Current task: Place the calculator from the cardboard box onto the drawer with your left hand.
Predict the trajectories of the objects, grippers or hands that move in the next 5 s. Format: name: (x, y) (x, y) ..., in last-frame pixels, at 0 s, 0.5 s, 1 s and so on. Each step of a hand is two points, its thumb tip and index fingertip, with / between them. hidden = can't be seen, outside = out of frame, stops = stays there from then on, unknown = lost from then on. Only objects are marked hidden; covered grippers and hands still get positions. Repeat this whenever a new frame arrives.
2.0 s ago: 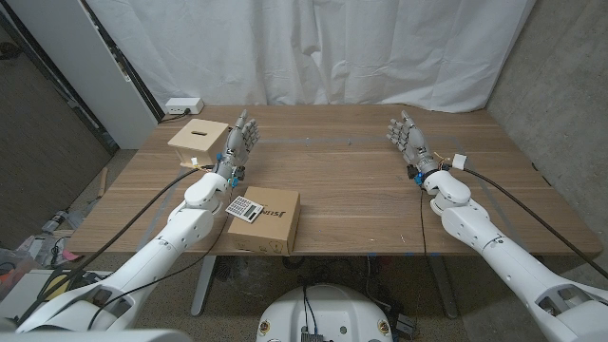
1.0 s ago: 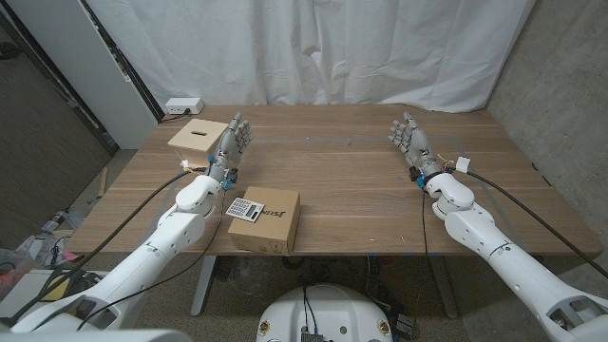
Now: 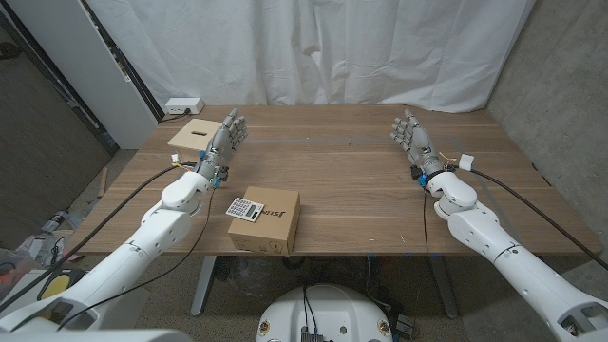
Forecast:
left robot hand: (236, 108)/(244, 118) (237, 109)/(246, 118) (236, 112)/(245, 119) (233, 116)/(244, 122) (232, 120)/(241, 125) (230, 125)/(239, 130) (229, 130)/(237, 133) (222, 138)/(232, 139) (218, 142)/(227, 143) (213, 147)/(222, 150) (212, 153)/(218, 155)

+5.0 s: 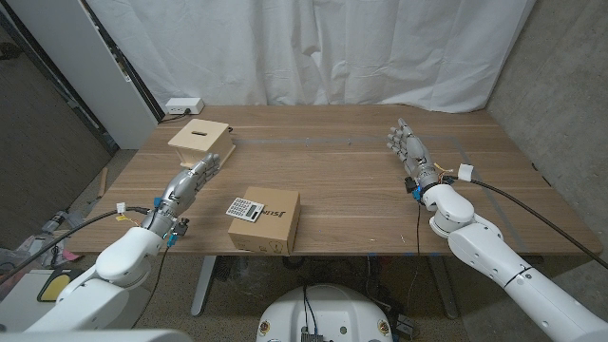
left robot hand: (212, 153)/(218, 155) (212, 161)/(218, 162) (211, 170)/(213, 168) (213, 172)/(208, 168) (214, 174)/(206, 165) (218, 178)/(206, 164) (215, 185)/(200, 168) (212, 192)/(195, 172) (210, 197)/(193, 173) (208, 201)/(192, 172) (209, 203)/(194, 172)
right robot hand: (400, 119)/(390, 128) (401, 119)/(390, 128) (401, 119)/(390, 128) (400, 119)/(390, 129) (400, 119)/(391, 129) (404, 118)/(394, 128) (407, 116)/(397, 125) (411, 114)/(400, 123) (422, 108)/(410, 118) (435, 102)/(422, 112) (438, 100)/(424, 111)

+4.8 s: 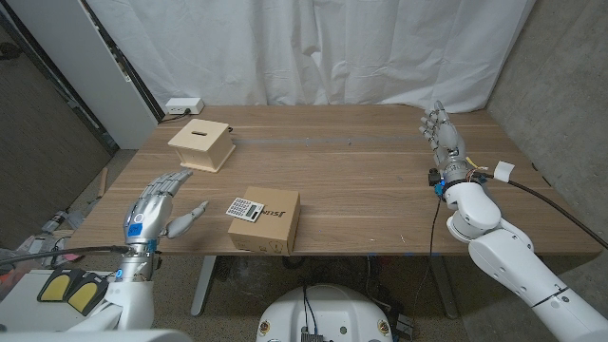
left robot hand: (209, 201)/(193, 172) (209, 205)/(196, 173) (209, 207)/(201, 174) (210, 208)/(207, 175) (213, 210)/(213, 177) (217, 213)/(220, 180) (223, 216)/(226, 183) (228, 217)/(230, 185) (231, 217)/(235, 186) (234, 218)/(239, 188) (234, 219)/(241, 191)

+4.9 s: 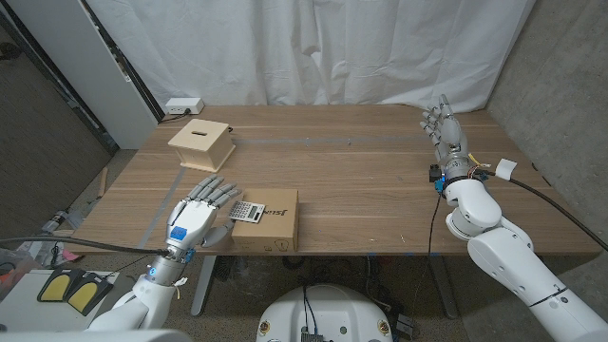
white calculator: (247, 212) (246, 212) (246, 212) (247, 212) (247, 212) (248, 213) (247, 214) (243, 215) (239, 214) (238, 210) (236, 202)
left robot hand: (235, 219)/(241, 190) (234, 219)/(239, 192) (234, 219)/(237, 194) (234, 219)/(237, 195) (235, 220)/(237, 197) (236, 221)/(238, 202) (235, 220)/(241, 204) (234, 218)/(242, 206) (233, 216)/(243, 203) (233, 211)/(243, 196) (230, 203)/(240, 189)

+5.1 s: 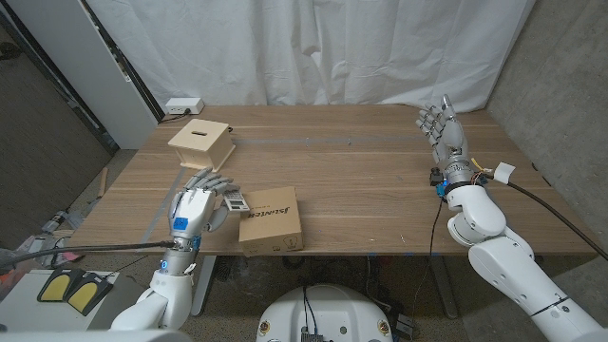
white calculator: (235, 199) (232, 188) (225, 177) (217, 166) (212, 152) (206, 145) (199, 139) (189, 137) (180, 135) (171, 134) (166, 131)
left robot hand: (229, 201)/(239, 187) (227, 190)/(238, 177) (221, 179)/(231, 167) (212, 168)/(219, 156) (207, 155)/(215, 143) (201, 147)/(208, 136) (194, 140)/(201, 131) (184, 139)/(190, 130) (174, 137)/(179, 128) (165, 136)/(169, 126) (161, 133)/(166, 124)
right robot hand: (446, 94)/(424, 105) (450, 95)/(427, 105) (452, 96)/(427, 105) (452, 96)/(427, 106) (459, 101)/(433, 112) (460, 101)/(435, 113) (461, 102)/(436, 113) (459, 101)/(434, 112) (456, 101)/(432, 112) stops

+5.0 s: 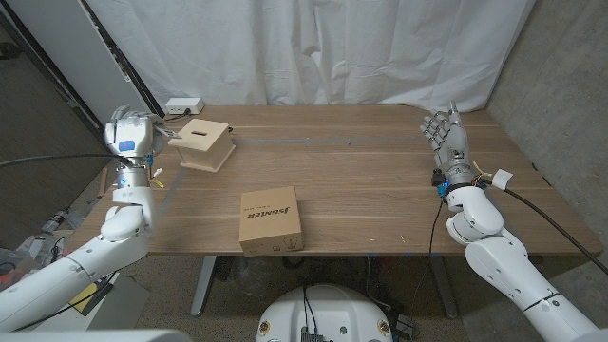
white calculator: (166, 131) (167, 130) (172, 130) (181, 130) (187, 130) (188, 130) (190, 130) (192, 129) (194, 128) stops
left robot hand: (161, 133)/(166, 124) (163, 132)/(167, 123) (169, 132)/(171, 123) (177, 133)/(179, 124) (183, 133)/(185, 124) (184, 133)/(187, 124) (185, 134)/(187, 124) (186, 134)/(188, 123) (188, 133)/(189, 122) stops

